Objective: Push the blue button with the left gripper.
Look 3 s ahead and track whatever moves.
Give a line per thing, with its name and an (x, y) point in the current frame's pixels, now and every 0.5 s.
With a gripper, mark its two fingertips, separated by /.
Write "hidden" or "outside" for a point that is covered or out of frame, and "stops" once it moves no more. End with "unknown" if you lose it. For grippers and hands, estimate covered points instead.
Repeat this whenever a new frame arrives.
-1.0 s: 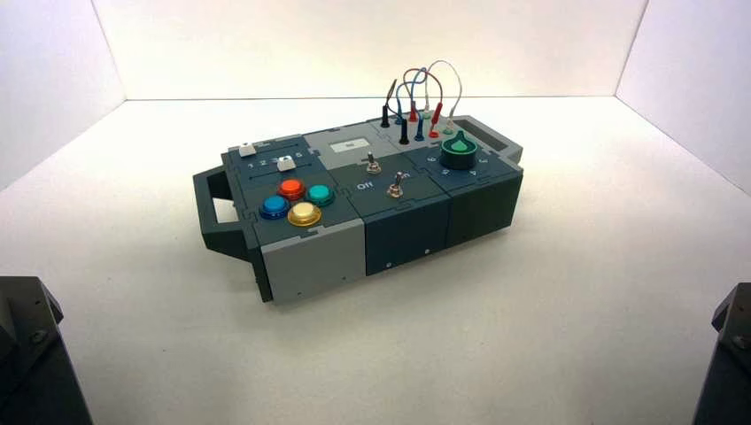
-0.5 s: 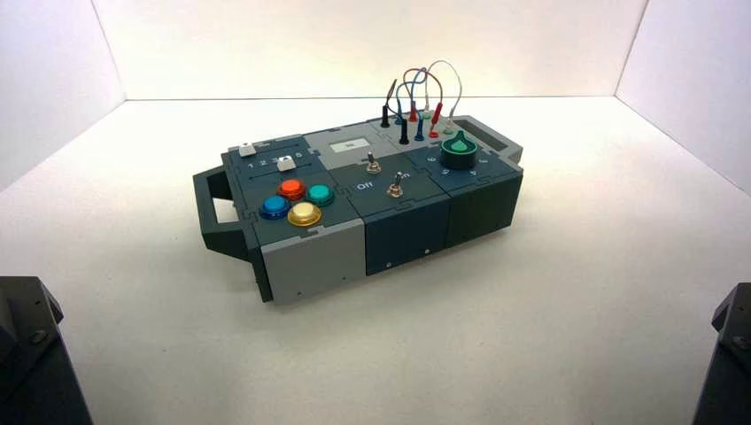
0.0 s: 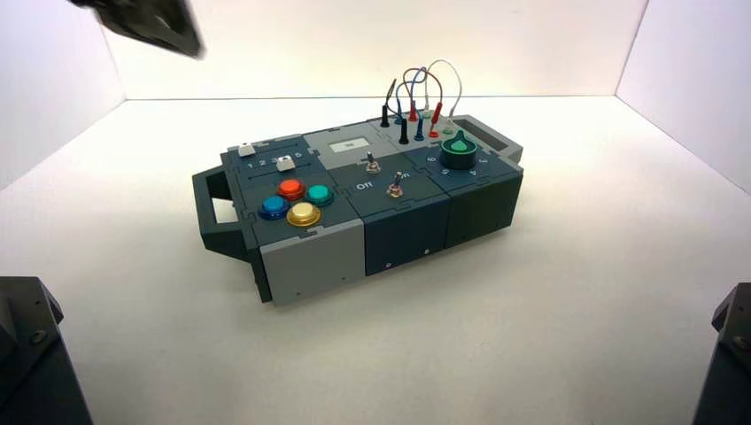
robot's left gripper: (190, 50)/(190, 50) (222, 113)/(222, 113) (256, 155)/(256, 155) (261, 190)/(261, 190) (267, 189)/(268, 189) (281, 206)/(281, 206) (280, 193)/(280, 193)

